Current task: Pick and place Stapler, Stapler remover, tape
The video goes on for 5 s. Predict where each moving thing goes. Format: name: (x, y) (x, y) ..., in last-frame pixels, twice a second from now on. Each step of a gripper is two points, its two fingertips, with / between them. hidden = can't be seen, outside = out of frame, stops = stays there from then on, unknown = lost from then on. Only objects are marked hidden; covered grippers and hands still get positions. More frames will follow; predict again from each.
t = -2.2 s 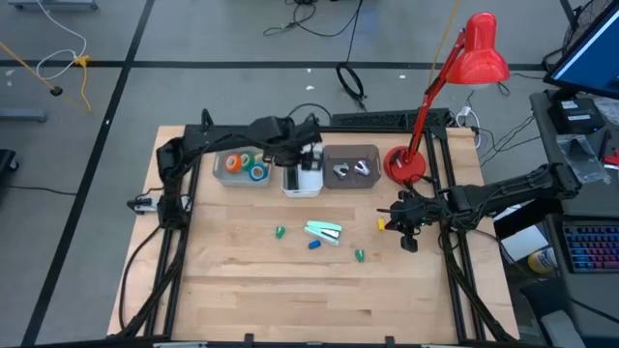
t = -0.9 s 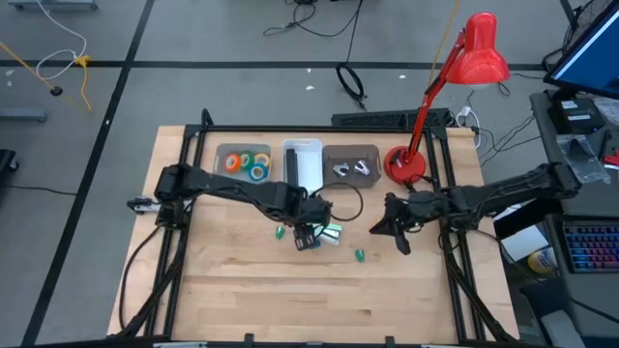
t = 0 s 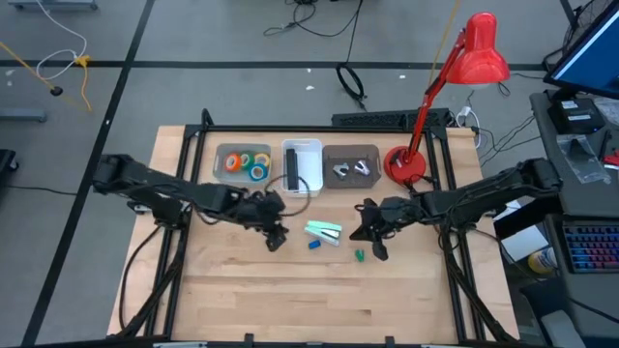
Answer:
small blue staple remover: (314, 245) (314, 245) (314, 245) (314, 245) (314, 245) (314, 245) (314, 245) (314, 245) (314, 250) (314, 259) (314, 259)
robot's left gripper: (282, 219)/(288, 230) (267, 218)/(273, 227) (266, 218)/(272, 228) (265, 217)/(272, 227) (266, 212)/(273, 221) stops
robot's right gripper: (350, 239)/(350, 239) (342, 247)/(341, 247) (339, 243)/(339, 236) (342, 235)/(343, 228) (341, 234)/(342, 224) (339, 235)/(340, 223) (337, 236)/(338, 225) (338, 236)/(339, 226) (338, 232)/(338, 229) stops

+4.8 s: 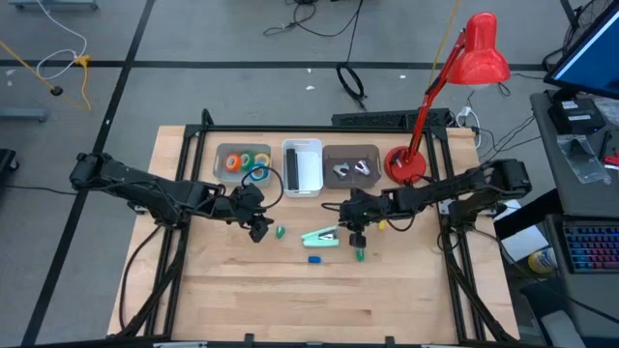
mint green stapler: (321, 238) (321, 238) (320, 238) (319, 239) (318, 239) (317, 239) (316, 239) (317, 239) (317, 239) (317, 238) (314, 225)
robot's right gripper: (339, 225)/(339, 222) (338, 242)/(336, 231) (338, 245)/(336, 234) (337, 249)/(336, 238) (333, 247)/(333, 238) (334, 246)/(334, 239) (334, 233)/(334, 225) (329, 229)/(329, 221) (329, 234)/(328, 226) stops

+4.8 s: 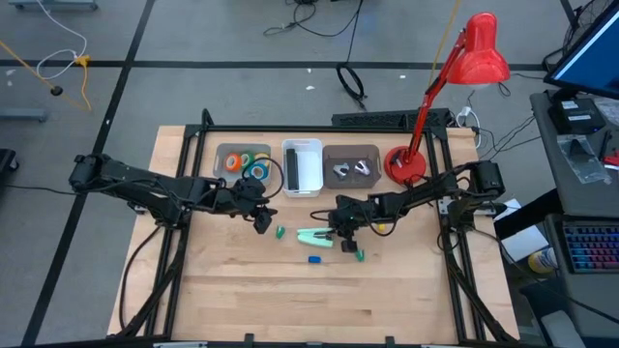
mint green stapler: (316, 237) (311, 207) (306, 178) (301, 148) (298, 151) (301, 158) (302, 159) (303, 161) (304, 162) stops
robot's left gripper: (270, 201)/(277, 211) (269, 202)/(276, 211) (269, 197)/(276, 207) (264, 189)/(270, 200) (254, 185)/(256, 197) stops
robot's right gripper: (329, 232)/(328, 230) (327, 223)/(327, 222) (328, 183)/(328, 182) (315, 157)/(316, 156) (307, 159)/(309, 159) (312, 166)/(313, 166) (315, 170)/(316, 170) stops

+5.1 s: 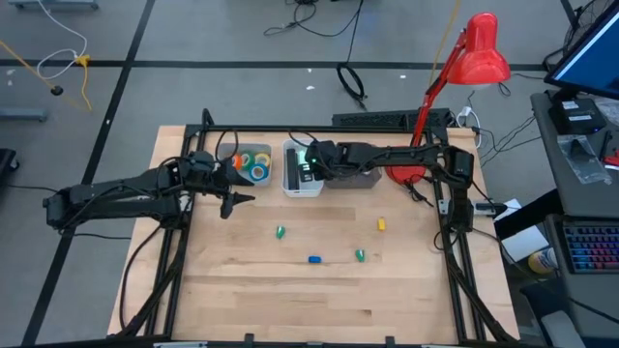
robot's right gripper: (317, 173)/(318, 173) (315, 173)/(318, 173) (311, 173)/(314, 172) (310, 175)/(314, 175) (308, 173)/(315, 173) (310, 174)/(317, 173) (310, 171)/(316, 169) (322, 211)/(326, 204) (374, 222)/(377, 214) (386, 229)/(392, 224) (377, 225)/(386, 221)

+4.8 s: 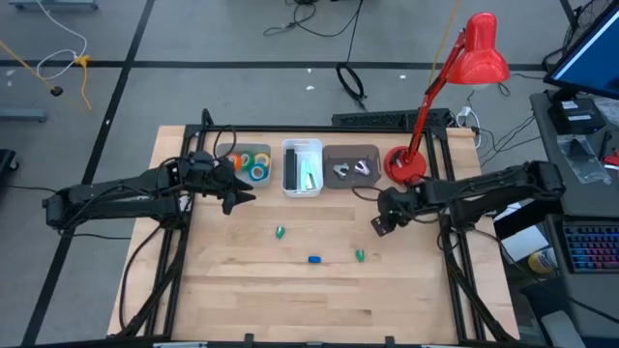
small yellow staple remover: hidden hidden hidden hidden hidden hidden (324, 173) (310, 165) (304, 170) (304, 176) (307, 175)
robot's left gripper: (253, 189)/(256, 197) (252, 180)/(256, 189) (251, 178)/(256, 186) (251, 178)/(256, 186) (251, 178)/(256, 186) (251, 178)/(256, 186) (250, 177)/(255, 184) (250, 175)/(255, 182) (250, 175)/(255, 183) (247, 170)/(254, 178) (247, 170)/(254, 177)
robot's right gripper: (381, 228)/(389, 223) (377, 229)/(385, 226) (376, 230)/(383, 227) (378, 228)/(381, 227) (362, 227)/(365, 226) (332, 205)/(334, 205) (323, 174)/(324, 174) (309, 163)/(311, 161) (304, 176)/(306, 173) (305, 179)/(306, 176) (307, 180)/(309, 176)

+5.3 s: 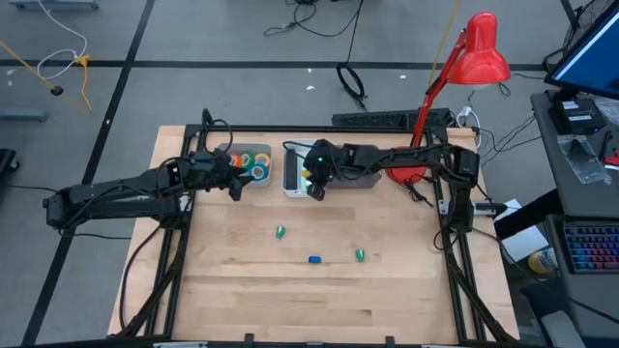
robot's left gripper: (247, 170)/(254, 177) (247, 170)/(254, 177) (247, 170)/(254, 178) (247, 171)/(254, 177) (251, 178)/(256, 184) (268, 194)/(273, 202) (266, 212)/(275, 220) (268, 224)/(279, 230) (273, 227)/(284, 232) (274, 228)/(285, 234) (276, 229)/(280, 231)
robot's right gripper: (307, 179)/(309, 175) (308, 183)/(309, 180) (307, 187)/(308, 182) (300, 180)/(303, 173) (329, 178)/(331, 173) (358, 193)/(359, 190) (367, 192)/(368, 190) stops

